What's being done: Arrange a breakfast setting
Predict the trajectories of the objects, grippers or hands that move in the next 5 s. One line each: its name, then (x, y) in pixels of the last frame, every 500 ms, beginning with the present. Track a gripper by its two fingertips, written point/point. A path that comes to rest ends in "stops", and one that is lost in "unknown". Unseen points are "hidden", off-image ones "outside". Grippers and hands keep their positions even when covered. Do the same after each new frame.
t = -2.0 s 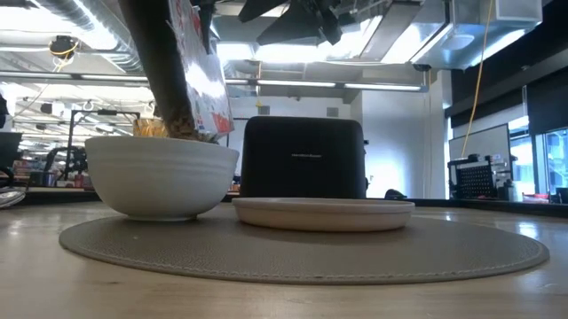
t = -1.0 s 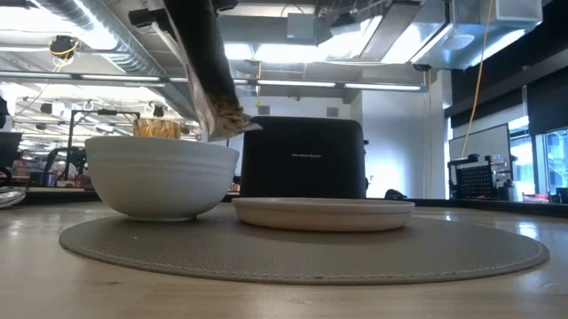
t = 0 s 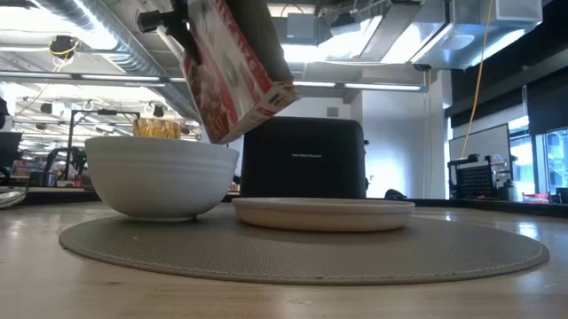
Life cereal box: (233, 49) (245, 40) (257, 25) (272, 10) hidden (342, 2) (380, 7) (422, 16) (439, 84) (442, 121) (439, 124)
robot's left gripper: (218, 59)/(202, 64) (217, 46)/(203, 51) (223, 25)/(212, 30) (246, 3)/(240, 3) outside outside outside (323, 48)/(336, 31) (320, 39)/(334, 19) (320, 42)/(332, 21) (289, 25)/(300, 6)
robot's right gripper: outside outside/(349, 7) outside outside outside outside outside outside (445, 49)/(448, 50) (447, 100)/(452, 102) (448, 60)/(461, 65)

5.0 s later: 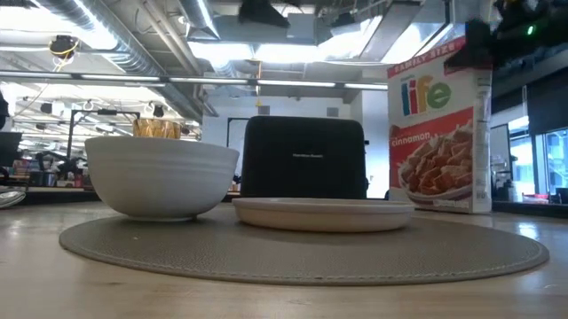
bagel half: hidden hidden hidden hidden hidden (303, 118) (308, 61) (318, 18) (316, 63) (305, 140) (299, 186)
robot's left gripper: (289, 25)/(300, 6) (259, 8)/outside (266, 46)/(278, 26) (288, 80)/(293, 76) (298, 120)/(301, 118) (299, 123)/(299, 122) (300, 42)/(300, 42) (313, 8)/(313, 7) (316, 11)/(316, 9) (311, 141)/(311, 141) (306, 169)/(308, 165)
robot's right gripper: (448, 60)/(461, 65) outside outside outside outside outside outside outside outside/(345, 9) outside outside/(476, 3)

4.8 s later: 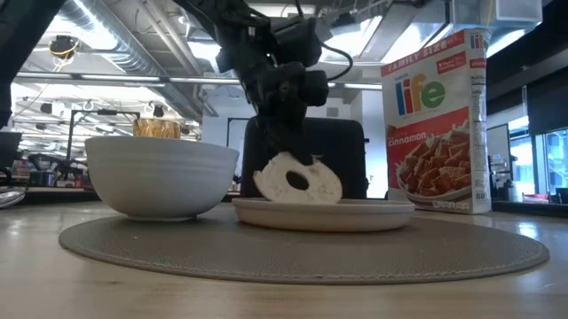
bagel half: (298, 182) (301, 193) (304, 204) stops
red apple: hidden hidden hidden hidden hidden hidden hidden hidden hidden (539, 31) (491, 21)
robot's left gripper: (308, 167)/(308, 166) (299, 150)/(304, 138) (307, 87)/(311, 68) (309, 83)/(313, 62) (309, 85)/(315, 64) (311, 85)/(317, 66) (310, 87)/(316, 70) (310, 88)/(316, 70) (310, 88)/(317, 71) (353, 28)/(354, 6) outside
robot's right gripper: outside outside outside outside outside outside outside outside outside outside (443, 20)/(440, 27)

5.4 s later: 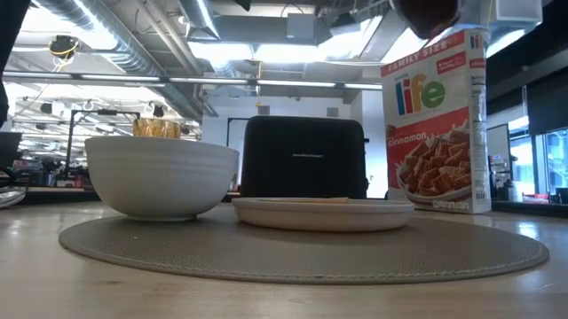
red apple: (428, 7) (408, 17) (389, 26) (377, 56) (389, 151) (383, 176) stops
amber drinking glass: (158, 162) (158, 162) (158, 162) (158, 162) (158, 162) (158, 162) (158, 162) (158, 162) (158, 162) (158, 162) (178, 145)
robot's left gripper: outside outside outside outside (411, 110)/(411, 110) (408, 140)/(407, 139) (367, 93)/(369, 81) (205, 96)/(213, 92) (168, 120)/(177, 119) (157, 140)/(160, 140) (172, 130)/(172, 130)
robot's right gripper: outside outside outside outside outside outside outside/(383, 8) outside/(374, 16) outside/(370, 23) outside/(370, 24) (364, 4)/(377, 27)

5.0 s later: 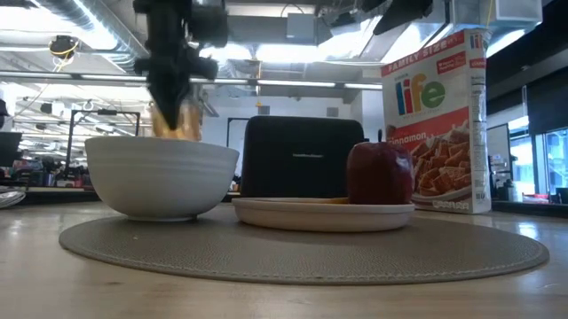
bagel half: (304, 204) (304, 204) (304, 204) (305, 204) (307, 204) (308, 204) (308, 204) (310, 204) (312, 204) (315, 204) (317, 204)
red apple: (380, 176) (380, 176) (380, 176) (382, 176) (385, 176) (386, 176) (386, 176) (388, 176) (390, 176) (393, 177) (395, 177)
amber drinking glass: (178, 145) (238, 116) (240, 146) (252, 148) (264, 151) (266, 152) (261, 153) stops
white bowl: (162, 177) (162, 177) (162, 177) (162, 177) (162, 177) (162, 177) (162, 177) (163, 177) (165, 177) (171, 177) (177, 178)
shallow beige plate: (323, 214) (323, 214) (323, 214) (325, 214) (327, 214) (328, 214) (328, 214) (330, 214) (333, 214) (337, 215) (341, 215)
robot's left gripper: (172, 130)/(172, 130) (217, 100)/(216, 100) (215, 128)/(214, 128) (241, 122)/(232, 123) (262, 115)/(253, 118) (249, 107)/(242, 110) (229, 96)/(222, 97) (146, 131)/(145, 131) (131, 161)/(131, 161) (129, 166)/(129, 166) (170, 156)/(171, 154)
robot's right gripper: (364, 4)/(377, 27) outside/(387, 17) outside/(395, 24) (397, 55)/(416, 88) (394, 82)/(415, 107) (390, 113)/(414, 131) (390, 114)/(413, 131) (383, 97)/(407, 116) (375, 62)/(399, 84) (381, 63)/(405, 83) (381, 63)/(404, 82)

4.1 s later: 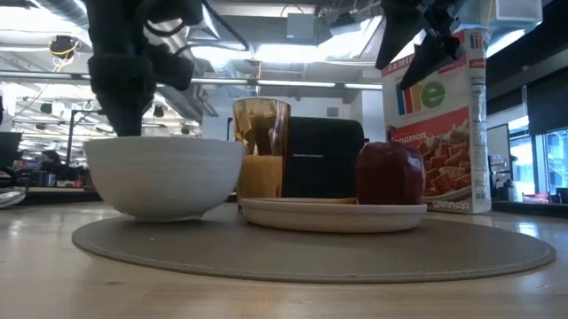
white bowl: (165, 177) (172, 178) (179, 178) (186, 178) (182, 175) (189, 171) stops
shallow beige plate: (334, 214) (338, 215) (341, 215) stops
wooden-handled spoon: (7, 198) (7, 198) (7, 198) (7, 198) (7, 198) (7, 198) (7, 198) (10, 198) (15, 202) (50, 212) (49, 212)
robot's left gripper: (135, 157)/(135, 156) (131, 167)/(131, 166) (178, 153)/(179, 151) (138, 159)/(139, 158) (155, 153)/(156, 150) (124, 148)/(125, 145) (4, 164)/(18, 167) outside outside outside (49, 207)/(68, 206)

